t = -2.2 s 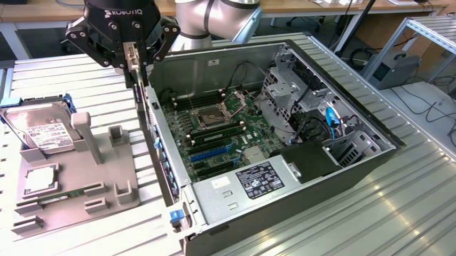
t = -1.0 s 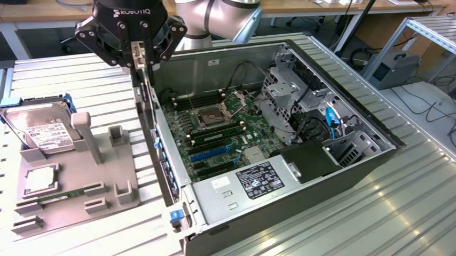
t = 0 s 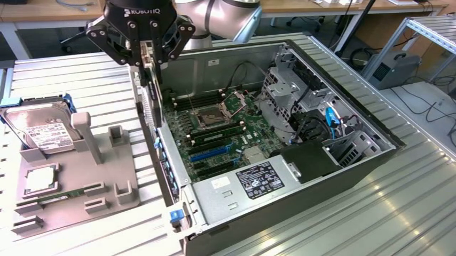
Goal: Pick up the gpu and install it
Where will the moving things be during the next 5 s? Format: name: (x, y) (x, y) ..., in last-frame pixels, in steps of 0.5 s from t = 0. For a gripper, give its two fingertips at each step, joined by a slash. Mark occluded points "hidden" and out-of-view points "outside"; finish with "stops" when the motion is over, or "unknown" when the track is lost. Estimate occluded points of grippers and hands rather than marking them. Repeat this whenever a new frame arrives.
graphics card: (154, 90) (158, 89) (162, 89) (167, 89) (171, 89) (175, 89) (176, 89) (178, 90) (179, 91) (180, 92) (182, 93)
gripper: (158, 80)/(147, 82) (162, 80)/(151, 81) (166, 79)/(155, 81) (171, 79)/(160, 80) (175, 79)/(164, 80) (178, 79)/(167, 80) (180, 80)/(170, 81) (181, 80)/(171, 81) (183, 81)/(172, 82) stops

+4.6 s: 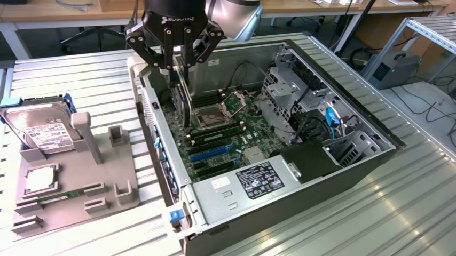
graphics card: (180, 92) (182, 93) (185, 94) (187, 95) (189, 95) (192, 95) (194, 95) (197, 95) (200, 95) (203, 95) (207, 95)
gripper: (184, 83)/(173, 84) (185, 84)/(175, 86) (187, 85)/(177, 86) (190, 85)/(180, 86) (192, 85)/(182, 87) (194, 86)/(184, 87) (196, 86)/(186, 87) (199, 86)/(189, 88) (203, 86)/(193, 88) (206, 86)/(197, 88) (210, 86)/(200, 87)

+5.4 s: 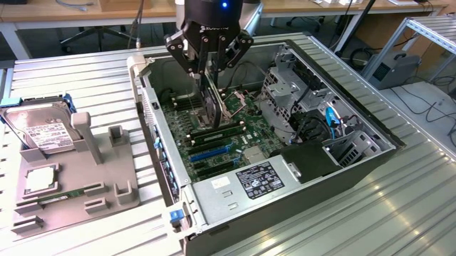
graphics card: (209, 95) (211, 95) (214, 95) (217, 95) (221, 94) (225, 93) (229, 93) (234, 92) (238, 92) (242, 91) (245, 91)
gripper: (212, 86)/(203, 87) (214, 86)/(205, 87) (216, 86)/(207, 87) (219, 86)/(210, 87) (222, 86)/(213, 87) (226, 86)/(217, 87) (230, 85)/(222, 87) (235, 85)/(227, 87) (240, 85)/(232, 86) (244, 85)/(236, 86) (249, 85)/(241, 86)

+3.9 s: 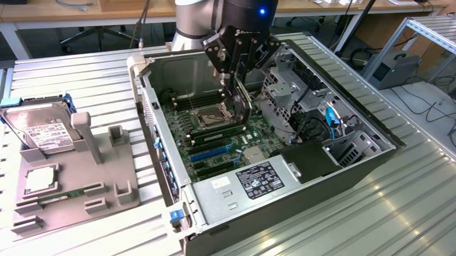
graphics card: (237, 92) (241, 91) (244, 91) (248, 90) (252, 90) (254, 89) stops
gripper: (239, 85)/(231, 86) (243, 85)/(235, 86) (248, 85)/(240, 86) (252, 85)/(244, 86) (256, 85)/(248, 86) (259, 85)/(251, 86) stops

